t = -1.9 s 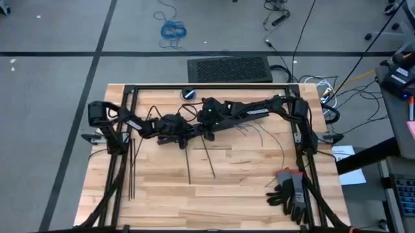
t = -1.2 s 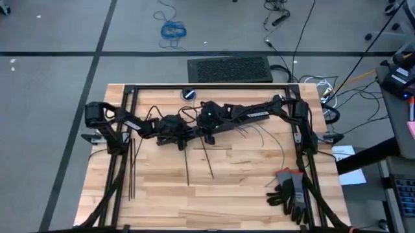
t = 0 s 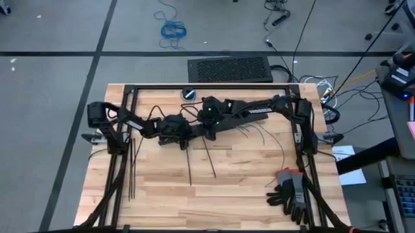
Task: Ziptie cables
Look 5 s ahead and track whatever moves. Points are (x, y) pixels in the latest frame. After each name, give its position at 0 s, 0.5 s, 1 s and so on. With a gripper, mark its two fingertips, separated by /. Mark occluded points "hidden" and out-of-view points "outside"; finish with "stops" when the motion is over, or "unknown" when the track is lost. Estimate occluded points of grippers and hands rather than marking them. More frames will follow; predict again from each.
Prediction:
black slotted cable duct: (213, 127) (212, 127) (211, 127) (211, 127) (210, 129) (208, 131) (206, 133) (205, 134) (205, 135) (207, 136) (209, 136)
black zip tie: (188, 162) (189, 162) (189, 162) (189, 162) (187, 163) (185, 166) (184, 168) (182, 169) (180, 168) (178, 167) (177, 166)
black zip tie: (209, 155) (209, 155) (209, 155) (209, 155) (207, 156) (206, 159) (204, 161) (203, 163) (201, 163) stops
left gripper: (184, 138)/(182, 131) (184, 138)/(183, 131) (185, 138)/(183, 131) (184, 138)/(183, 131) (183, 140)/(182, 132) (181, 141)/(179, 132) (180, 142)/(179, 133) (181, 143)/(181, 132) (179, 143)/(181, 131) (173, 141)/(174, 129) (170, 140)/(170, 128)

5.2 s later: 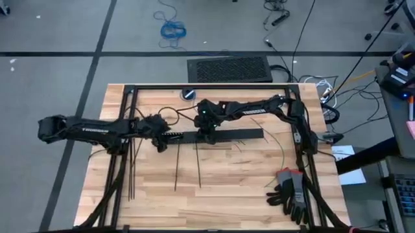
black slotted cable duct: (209, 136) (208, 136) (208, 137) (207, 138) (206, 139) (208, 137) (213, 140) (220, 140) (219, 139) stops
black zip tie: (177, 166) (178, 168) (178, 169) (178, 170) (179, 171) (185, 173) (187, 173) (194, 173) stops
black zip tie: (198, 164) (200, 165) (200, 166) (201, 167) (202, 167) (207, 166) (209, 168) (216, 169) stops
left gripper: (169, 140)/(170, 128) (174, 143)/(176, 131) (175, 144)/(177, 134) (176, 145)/(177, 136) (177, 147)/(178, 138) (180, 149)/(180, 140) (182, 149)/(183, 140) (190, 148)/(190, 140) stops
right gripper: (198, 137)/(197, 131) (198, 138)/(197, 132) (197, 139)/(196, 133) (196, 140)/(195, 134) (195, 140)/(194, 135) (195, 140)/(194, 134) (197, 139)/(195, 133) (198, 142)/(197, 136) (202, 143)/(201, 133) (213, 141)/(211, 128) (212, 140)/(210, 128)

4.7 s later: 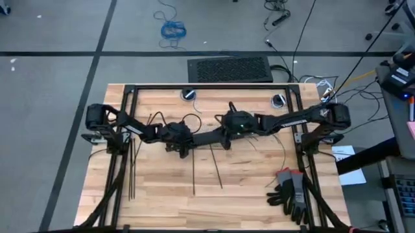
black zip tie: (193, 170) (194, 170) (195, 170) (197, 170) (198, 170) (198, 170) (199, 170) (200, 169) stops
right gripper: (219, 140)/(217, 126) (208, 140)/(206, 129) (206, 140)/(204, 131) (205, 140)/(203, 132) (205, 140)/(203, 133) (205, 140)/(203, 132) (205, 139)/(203, 132) (205, 139)/(203, 132) (204, 140)/(201, 132) (202, 140)/(199, 133) (200, 142)/(197, 134)

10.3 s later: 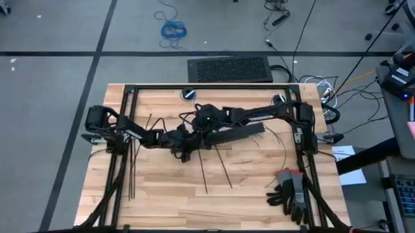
right gripper: (196, 138)/(195, 131) (196, 139)/(195, 132) (196, 139)/(195, 133) (196, 140)/(195, 134) (196, 143)/(195, 137) (195, 143)/(193, 137) (193, 143)/(192, 136) (194, 139)/(193, 132) (204, 134)/(202, 127) (215, 131)/(211, 125) (215, 133)/(210, 128)

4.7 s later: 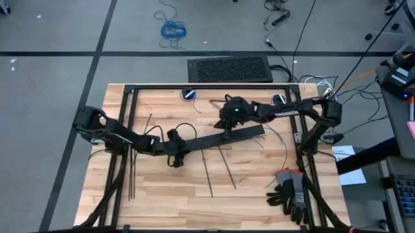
black zip tie: (207, 173) (207, 172) (207, 171) (207, 170) (206, 171) (200, 172) (198, 172) (198, 172) (200, 177) (199, 175) (198, 173)
black zip tie: (227, 167) (227, 166) (227, 165) (227, 164) (226, 164) (221, 168) (218, 172) stops
left gripper: (196, 148)/(194, 141) (197, 147)/(194, 140) (197, 146)/(194, 139) (197, 146)/(195, 138) (197, 146)/(195, 137) (189, 147)/(183, 134) (178, 143)/(172, 129) (178, 145)/(174, 133) stops
right gripper: (219, 131)/(214, 126) (212, 134)/(207, 129) (204, 138)/(201, 132) (198, 140)/(196, 135) (196, 142)/(195, 136) (196, 142)/(194, 137) (195, 142)/(193, 137) (195, 142)/(193, 137) (195, 147)/(192, 142) (195, 145)/(192, 140) (197, 142)/(194, 138)

